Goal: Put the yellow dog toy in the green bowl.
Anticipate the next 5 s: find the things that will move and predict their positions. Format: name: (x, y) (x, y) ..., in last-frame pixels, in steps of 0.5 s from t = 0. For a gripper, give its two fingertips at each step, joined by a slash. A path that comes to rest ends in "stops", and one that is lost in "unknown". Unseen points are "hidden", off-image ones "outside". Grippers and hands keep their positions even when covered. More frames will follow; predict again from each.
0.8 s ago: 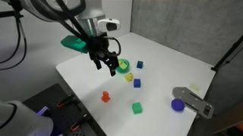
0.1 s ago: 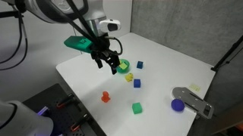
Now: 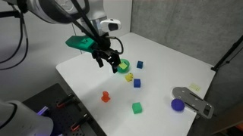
gripper: (115, 73)/(102, 68) (125, 67)/(113, 62) (132, 69)/(121, 63) (133, 74)/(124, 68) (134, 78)/(126, 72) (134, 80)/(127, 74) (133, 81)/(127, 75) (131, 82)/(124, 76) (131, 81)/(124, 76) (132, 81)/(125, 76) (132, 80)/(128, 76)

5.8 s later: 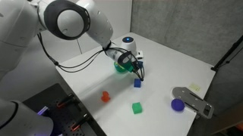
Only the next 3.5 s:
gripper: (136, 72)/(133, 70) (130, 61)/(127, 60) (125, 61)/(122, 60) (125, 62)/(122, 61) (126, 62)/(122, 61) (128, 63)/(120, 60) (128, 60)/(120, 57) (128, 60)/(119, 57)

